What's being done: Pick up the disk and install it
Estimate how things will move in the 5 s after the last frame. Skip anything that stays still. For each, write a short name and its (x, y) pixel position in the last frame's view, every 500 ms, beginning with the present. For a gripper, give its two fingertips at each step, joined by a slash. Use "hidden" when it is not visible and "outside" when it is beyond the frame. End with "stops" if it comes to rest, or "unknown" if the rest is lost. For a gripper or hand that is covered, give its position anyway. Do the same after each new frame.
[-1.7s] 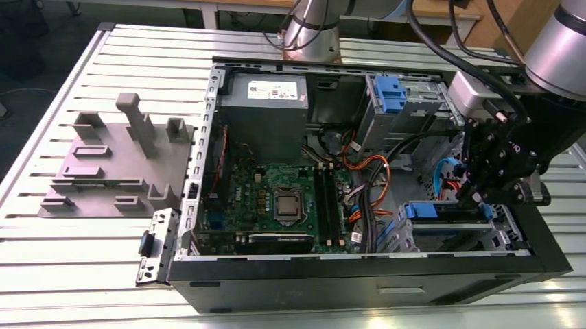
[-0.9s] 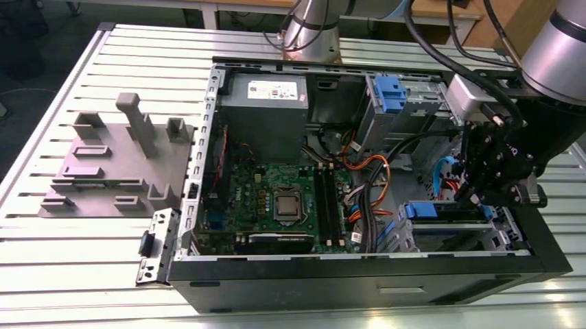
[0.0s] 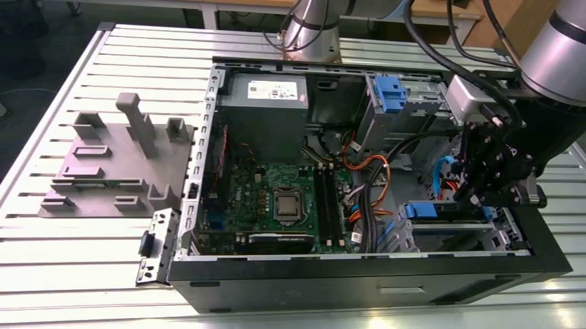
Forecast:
gripper: (462, 202)/(464, 207) (462, 199)/(466, 208) (465, 197)/(469, 206) (465, 197)/(469, 205) (467, 201)/(467, 201) (467, 200)/(467, 201) (467, 200)/(467, 201) (465, 200)/(466, 201) (466, 200)/(466, 200) (470, 196)/(471, 196) (471, 194)/(472, 195)

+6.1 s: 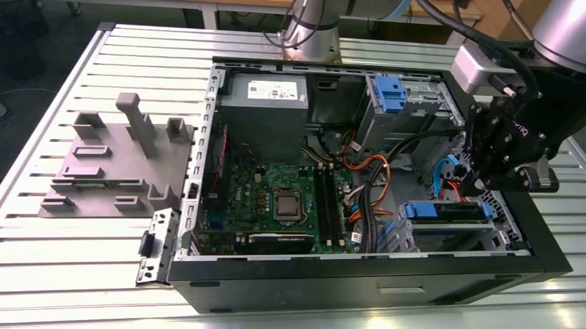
gripper: (468, 192)/(468, 193) (469, 187)/(469, 187) (470, 179)/(470, 180) (468, 171)/(468, 171) (467, 167)/(467, 167) (464, 166)/(464, 166) (458, 163)/(463, 171) (457, 164)/(462, 172) (454, 168)/(459, 176) (453, 172)/(457, 179) (454, 175)/(456, 178)

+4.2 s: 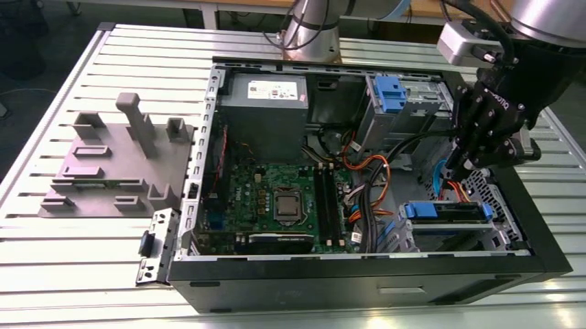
gripper: (454, 169)/(458, 177) (453, 174)/(455, 178) (454, 176)/(456, 180) (456, 180)/(458, 184) (458, 184)/(460, 188) (458, 185)/(460, 188) (458, 185)/(460, 188) (458, 185)/(460, 189) (457, 184)/(459, 188) (454, 187)/(456, 191) (451, 188)/(452, 192)

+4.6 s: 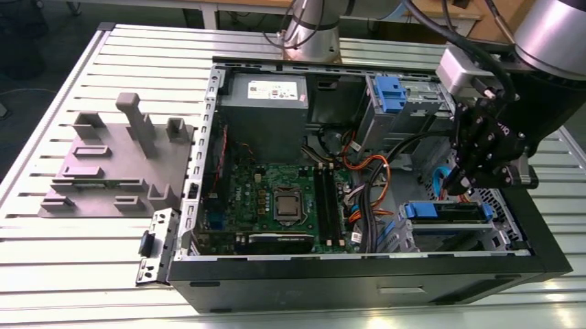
gripper: (453, 187)/(455, 191) (451, 188)/(453, 192) (451, 192)/(453, 196) (450, 192)/(452, 197) (452, 195)/(454, 200) (453, 197)/(455, 202) stops

